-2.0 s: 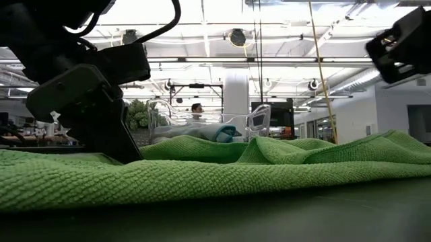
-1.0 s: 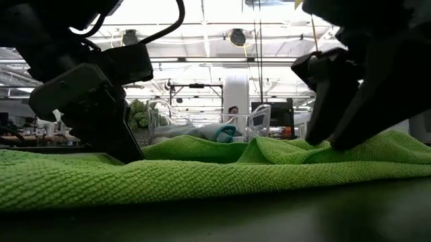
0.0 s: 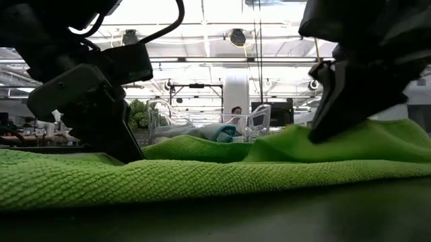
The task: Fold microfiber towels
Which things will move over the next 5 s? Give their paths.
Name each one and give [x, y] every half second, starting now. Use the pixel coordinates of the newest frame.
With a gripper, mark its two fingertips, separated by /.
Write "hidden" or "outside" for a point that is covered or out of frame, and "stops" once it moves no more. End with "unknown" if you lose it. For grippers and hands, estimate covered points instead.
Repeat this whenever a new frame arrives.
green microfiber towel: [215, 167] [223, 159] [215, 160] [210, 162] [213, 161] [215, 161] [216, 161] [216, 160] [214, 160] stops
left gripper: [137, 166]/[143, 162] [135, 160]/[141, 156] [132, 153]/[140, 149] [117, 131]/[125, 126] [64, 113]/[71, 107] [24, 104]/[30, 98] [0, 115]/[2, 108] [0, 132]/[0, 126] [0, 137]/[0, 132] [37, 131]/[45, 126] [45, 125]/[53, 121]
right gripper: [310, 138]/[315, 142] [341, 117]/[346, 122] [365, 142]/[370, 146] [372, 151]/[377, 154] [374, 145]/[378, 149] [375, 142]/[380, 146] [379, 142]/[384, 146] [388, 144]/[394, 149] [391, 151]/[396, 156] [393, 152]/[399, 157] [392, 146]/[398, 151]

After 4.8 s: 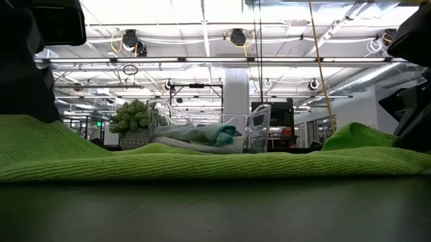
green microfiber towel: [212, 159] [212, 159] [219, 152] [221, 137] [241, 137] [251, 141] [253, 151] [255, 154] stops
left gripper: [50, 123]/[59, 120] [38, 128]/[46, 122] [88, 131]/[96, 126] [100, 89]/[106, 84] [130, 98]/[135, 94] [128, 118]/[133, 115] [130, 142]/[135, 139] [132, 128]/[139, 124] [135, 76]/[140, 73] [106, 73]/[112, 69] [86, 125]/[92, 122]
right gripper: [392, 147]/[398, 151] [392, 146]/[397, 151] [375, 109]/[380, 116] [372, 113]/[378, 119] [367, 105]/[372, 111] [365, 122]/[370, 126] [359, 137]/[364, 140] [363, 140]/[367, 144] [348, 117]/[352, 122] [334, 93]/[341, 97] [328, 127]/[350, 129]

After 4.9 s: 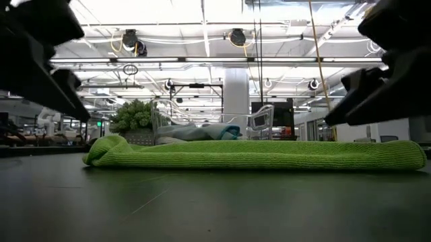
green microfiber towel: [255, 155] [255, 155] [253, 155] [245, 152] [242, 151] [249, 158] stops
left gripper: [83, 122]/[89, 118] [98, 139]/[104, 135] [99, 154]/[104, 150] [76, 150]/[82, 147] [58, 132]/[64, 128] [52, 122]/[58, 119] [53, 115]/[59, 111] [56, 115]/[63, 111] [60, 114]/[67, 110] [61, 112]/[68, 108] [63, 111]/[69, 106]
right gripper: [327, 122]/[349, 123] [331, 144]/[351, 151] [336, 158]/[352, 168] [341, 156]/[353, 168] [346, 154]/[361, 167] [365, 161]/[393, 167] [377, 138]/[415, 140] [376, 145]/[402, 148] [374, 151]/[390, 156] [372, 152]/[384, 157] [370, 152]/[379, 157]

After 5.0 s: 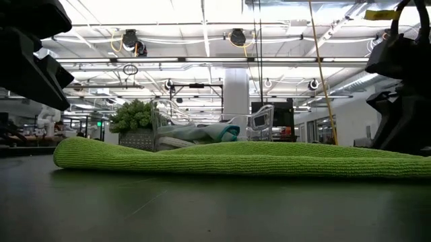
green microfiber towel: [248, 159] [251, 159] [255, 160] [262, 160] [269, 161] stops
left gripper: [63, 111]/[69, 106] [63, 111]/[69, 106] [63, 110]/[69, 106] [62, 111]/[69, 106] [63, 111]/[69, 106] [69, 122]/[76, 118] [85, 148]/[91, 144] [96, 138]/[102, 134] [106, 121]/[112, 117] [73, 135]/[103, 124] [79, 166]/[117, 138]
right gripper: [370, 152]/[379, 157] [379, 148]/[387, 153] [388, 145]/[395, 149] [398, 148]/[405, 152] [395, 146]/[402, 151] [334, 112]/[339, 115] [306, 117]/[312, 121] [304, 132]/[310, 138] [306, 146]/[312, 154] stops

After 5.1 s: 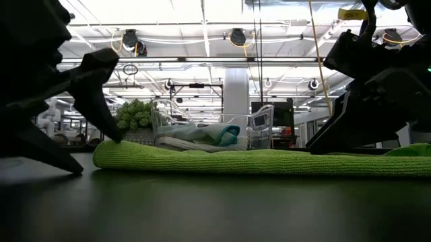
green microfiber towel: [269, 161] [272, 161] [277, 160] [286, 153] [292, 140] [303, 131] [322, 125] [351, 123] [363, 120] [365, 125] [364, 132]
left gripper: [81, 172]/[119, 141] [112, 162]/[127, 142] [135, 149]/[138, 136] [164, 105]/[171, 96] [214, 56]/[222, 46] [260, 38]/[268, 24] [313, 28]/[320, 12] [371, 28]/[380, 14] [397, 10]/[407, 3] [339, 23]/[347, 17] [261, 44]/[268, 39]
right gripper: [306, 146]/[312, 154] [306, 146]/[312, 154] [306, 146]/[313, 154] [308, 148]/[314, 155] [302, 149]/[308, 156] [305, 134]/[312, 141] [333, 100]/[340, 105] [380, 86]/[388, 91] outside outside outside

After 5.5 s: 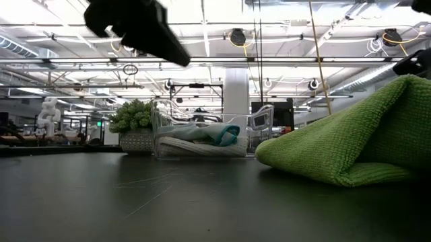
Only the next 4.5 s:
green microfiber towel: [364, 140] [364, 140] [364, 140] [364, 140] [364, 140] [364, 140] [362, 143] [361, 147] [358, 151] [354, 156]
left gripper: [184, 66]/[189, 61] [169, 75]/[177, 70] [155, 85]/[165, 79] [149, 88]/[161, 82] [146, 90]/[158, 84] [143, 91]/[156, 85] [138, 101]/[152, 94] [133, 112]/[148, 104] [130, 116]/[145, 108] [128, 116]/[143, 109]
right gripper: [428, 111]/[430, 114] outside outside outside outside [430, 124]/[430, 128] [424, 116]/[426, 119] [415, 105]/[421, 108] [403, 109]/[411, 111] [379, 112]/[385, 114]

